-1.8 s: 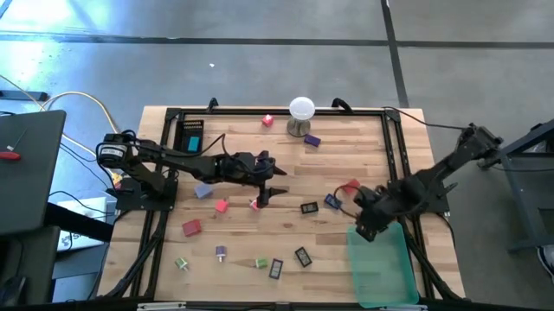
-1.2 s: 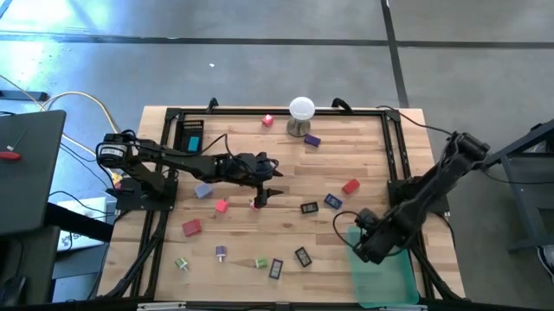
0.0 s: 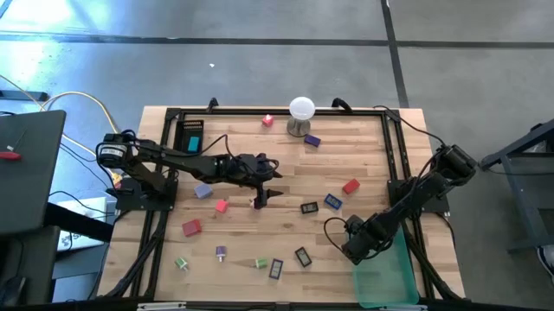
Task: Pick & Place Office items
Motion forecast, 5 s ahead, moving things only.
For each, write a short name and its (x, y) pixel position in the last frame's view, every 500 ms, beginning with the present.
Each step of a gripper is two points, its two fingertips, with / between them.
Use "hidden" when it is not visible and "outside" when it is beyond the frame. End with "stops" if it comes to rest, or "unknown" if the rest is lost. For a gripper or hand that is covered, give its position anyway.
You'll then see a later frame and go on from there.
robot's right gripper: (361, 248)/(366, 241) (363, 250)/(369, 244) (357, 231)/(362, 225) (340, 197)/(346, 191) (337, 195)/(347, 182) (362, 191)/(364, 170) (352, 192)/(350, 171) (356, 191)/(354, 171) (356, 192)/(352, 173) (353, 195)/(348, 176) (354, 194)/(349, 176)

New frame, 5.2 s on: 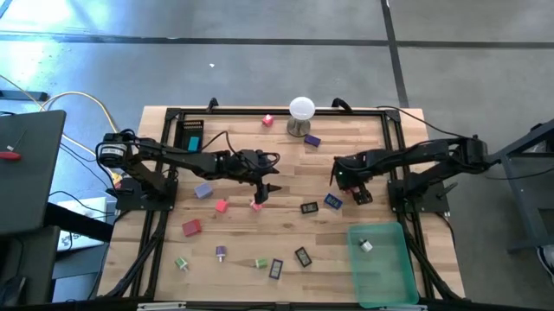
small red box: (351, 186) (350, 186) (348, 186) hidden (313, 196) (307, 200) stops
robot's left gripper: (279, 173)/(281, 188) (279, 172)/(281, 187) (280, 176)/(281, 191) (281, 185)/(281, 201) (287, 184)/(283, 200) (299, 200)/(293, 212) (301, 195)/(296, 206) (302, 199)/(296, 210) (305, 202)/(299, 213) (305, 203)/(301, 210) (304, 204)/(302, 206)
robot's right gripper: (352, 197)/(347, 180) (348, 194)/(346, 180) (342, 188)/(342, 182) (328, 192)/(328, 185) (309, 202)/(307, 194) (302, 208)/(300, 200) stops

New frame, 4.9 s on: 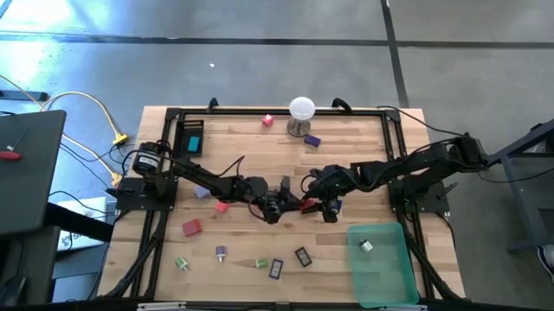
small red box: (307, 203) (303, 201) (285, 189) (254, 165) hidden hidden hidden hidden hidden hidden (190, 155)
robot's left gripper: (304, 204)/(302, 207) (301, 203)/(300, 206) (284, 188)/(283, 191) (237, 151)/(238, 154) (197, 134)/(199, 137) (187, 129)/(188, 131) (191, 136)/(193, 138) (193, 142)/(195, 144) (194, 146)/(195, 149) (193, 145)/(195, 147) (191, 138)/(196, 146)
robot's right gripper: (303, 209)/(301, 201) (302, 207)/(300, 194) (302, 198)/(303, 180) (303, 199)/(304, 180) (303, 203)/(303, 185) (304, 207)/(304, 190) (307, 217)/(304, 199) (306, 219)/(304, 201) stops

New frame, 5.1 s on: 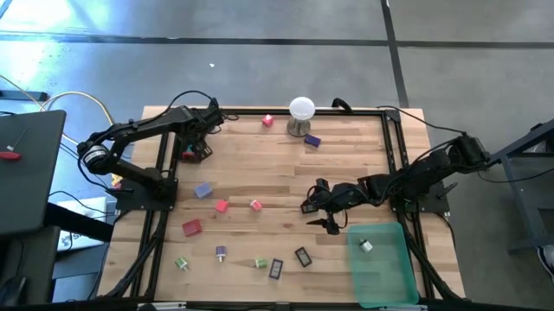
robot's left gripper: (188, 135)/(193, 143) (189, 127)/(193, 136) (204, 166)/(208, 176) (205, 180)/(209, 190) (200, 177)/(208, 193) (201, 183)/(208, 199) (198, 184)/(206, 200) (195, 183)/(204, 197) (200, 180)/(209, 195) (194, 182)/(205, 195) (197, 185)/(204, 193)

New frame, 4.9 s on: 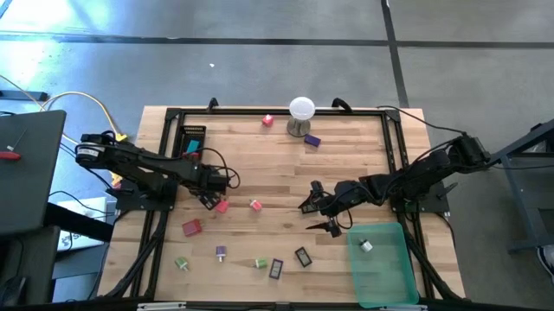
light blue power adapter: hidden hidden (239, 187) (267, 195) (287, 200) (292, 199) (293, 197) (295, 195) (303, 190) (314, 191) (336, 216)
robot's left gripper: (197, 185)/(204, 193) (203, 177)/(209, 186) (227, 177)/(232, 188) (268, 187)/(270, 201) (290, 194)/(291, 207) (295, 191)/(296, 204) (296, 188)/(297, 201) (296, 187)/(297, 201) (295, 184)/(297, 204) (292, 188)/(293, 208) (290, 189)/(291, 209)
robot's right gripper: (305, 228)/(298, 209) (314, 243)/(302, 225) (307, 238)/(298, 219) (295, 219)/(292, 198) (294, 215)/(292, 194) (293, 210)/(292, 188) (292, 204)/(291, 186) (292, 203)/(291, 190) (292, 200)/(292, 187) (310, 194)/(314, 182) (335, 224)/(334, 212)

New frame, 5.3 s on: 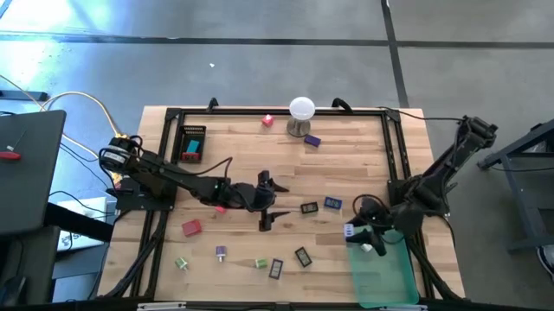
light blue power adapter: (350, 231) hidden hidden hidden hidden (390, 246) stops
robot's left gripper: (289, 192)/(290, 212) (285, 194)/(285, 214) (284, 194)/(284, 214) (284, 196)/(284, 216) (283, 200)/(283, 220) (281, 200)/(280, 220) (275, 201)/(274, 220) (267, 201)/(265, 220) (261, 200)/(259, 219) (262, 192)/(261, 210) (263, 187)/(263, 205)
robot's right gripper: (346, 240)/(345, 230) (358, 251)/(359, 244) (379, 249)/(389, 248) (382, 246)/(394, 244) (383, 244)/(395, 241) (380, 228)/(392, 224) (357, 200)/(366, 190) (341, 189)/(348, 178) (331, 197)/(336, 181) (329, 196)/(334, 179) (332, 204)/(337, 187)

